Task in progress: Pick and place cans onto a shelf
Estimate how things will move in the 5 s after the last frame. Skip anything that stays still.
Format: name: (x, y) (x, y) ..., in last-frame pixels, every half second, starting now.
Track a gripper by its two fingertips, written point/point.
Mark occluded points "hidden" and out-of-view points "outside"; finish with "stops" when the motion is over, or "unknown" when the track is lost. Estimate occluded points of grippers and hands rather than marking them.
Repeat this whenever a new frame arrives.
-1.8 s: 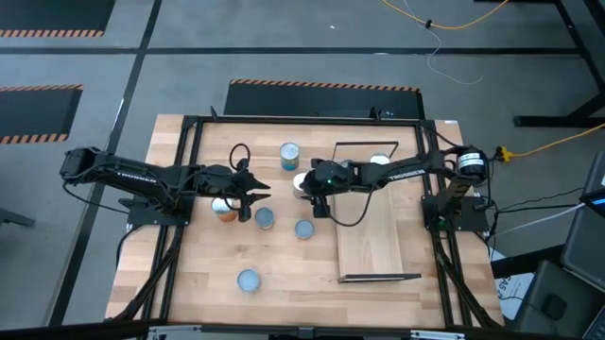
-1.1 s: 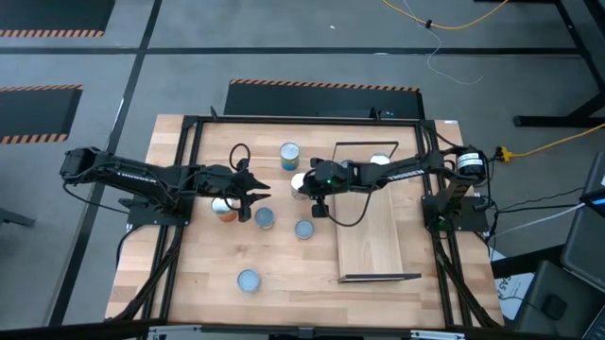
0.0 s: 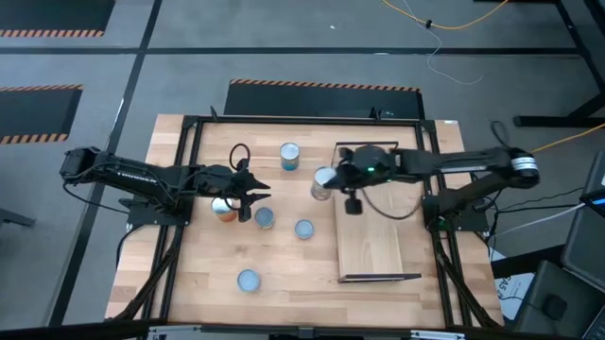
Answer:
tall silver can: (323, 183) (363, 195) (374, 197) (379, 197) (378, 197) (377, 195) stops
robot's left gripper: (271, 189)/(272, 195) (271, 188)/(272, 195) (271, 188)/(272, 195) (271, 188)/(272, 195) (271, 188)/(272, 195) (271, 188)/(272, 195) (271, 188)/(272, 195) (271, 188)/(272, 195) (275, 192)/(276, 199) (286, 211)/(286, 218) (278, 226)/(279, 232)
robot's right gripper: (324, 188)/(324, 187) (365, 198)/(365, 197) (381, 201)/(381, 200) (380, 202)/(380, 202) (377, 200)/(377, 199) (376, 199)/(376, 198) (376, 200)/(376, 197) (376, 199)/(375, 197) (371, 193)/(371, 191) stops

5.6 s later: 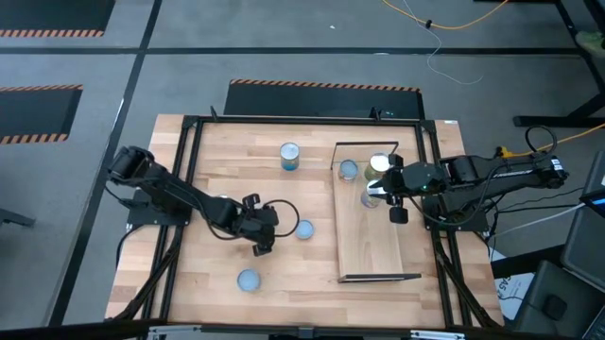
short green can: hidden hidden hidden hidden (309, 203) (336, 195) (344, 201) stops
robot's left gripper: (271, 222)/(273, 228) (271, 223)/(272, 227) (271, 225)/(272, 225) (282, 227)/(282, 227) (311, 212)/(311, 212) (336, 204)/(336, 204) (347, 207)/(347, 207) (348, 203)/(348, 203) stops

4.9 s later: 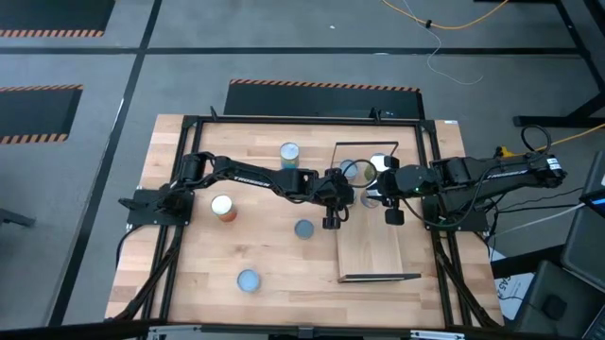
robot's left gripper: (349, 203)/(349, 203) (349, 202)/(349, 203) (349, 202)/(349, 204) (352, 200)/(352, 203) (347, 201)/(347, 203) (334, 194)/(334, 194) (327, 202)/(327, 202) (341, 201)/(341, 201) (339, 200)/(339, 200) (314, 192)/(314, 192) (275, 201)/(275, 201)

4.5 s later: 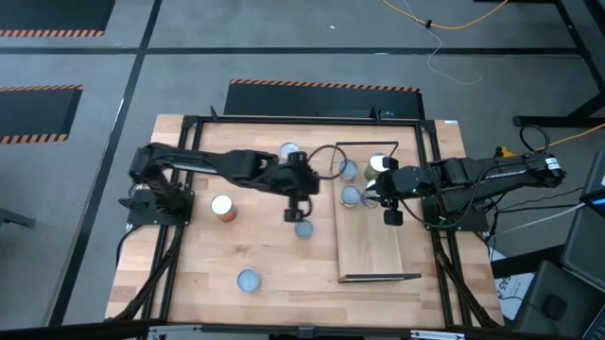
robot's left gripper: (314, 192)/(314, 192) (275, 201)/(275, 201) (265, 204)/(265, 204) stops
robot's right gripper: (367, 198)/(367, 191) (365, 197)/(365, 190) (363, 197)/(363, 189) (356, 198)/(356, 183) (337, 184)/(338, 169) (312, 170)/(312, 156) (299, 171)/(299, 157) (295, 163)/(295, 150) (292, 166)/(292, 153) stops

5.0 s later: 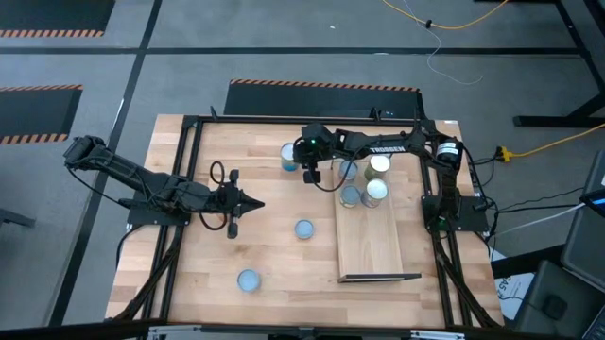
tall blue can: (290, 157) (294, 156) (294, 155) (293, 154) (290, 154) (286, 155) (309, 161) (349, 178) (379, 208) (381, 218) (382, 222)
robot's right gripper: (294, 163)/(294, 157) (294, 160)/(294, 159) (294, 159)/(294, 159) (294, 159)/(294, 159) (288, 159)/(288, 159) (284, 160)/(284, 160) (307, 168)/(307, 168) (341, 182)/(341, 182) (380, 213)/(380, 213) (383, 229)/(383, 228) (380, 228)/(380, 227)

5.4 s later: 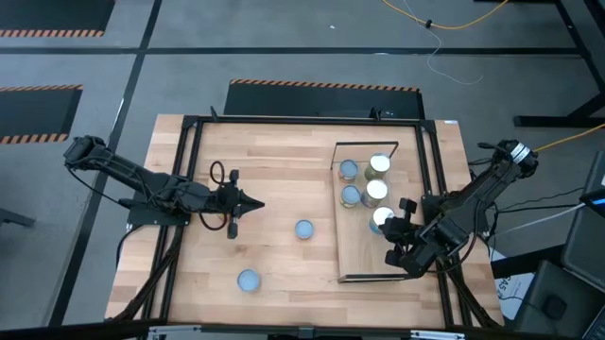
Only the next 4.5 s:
robot's left gripper: (265, 205)/(265, 205) (265, 205)/(265, 205) (265, 205)/(265, 205) (265, 205)/(265, 205) (265, 205)/(265, 205) (266, 203)/(266, 206) (273, 216)/(271, 222) (281, 251)/(281, 257) (268, 293)/(271, 298) (254, 282)/(259, 286)
robot's right gripper: (380, 227)/(380, 226) (380, 228)/(380, 226) (380, 232)/(382, 224) (380, 232)/(382, 225) (379, 234)/(379, 226) (371, 228)/(372, 219) (367, 224)/(368, 216) (367, 225)/(368, 217) (366, 234)/(366, 226) (366, 234)/(366, 226)

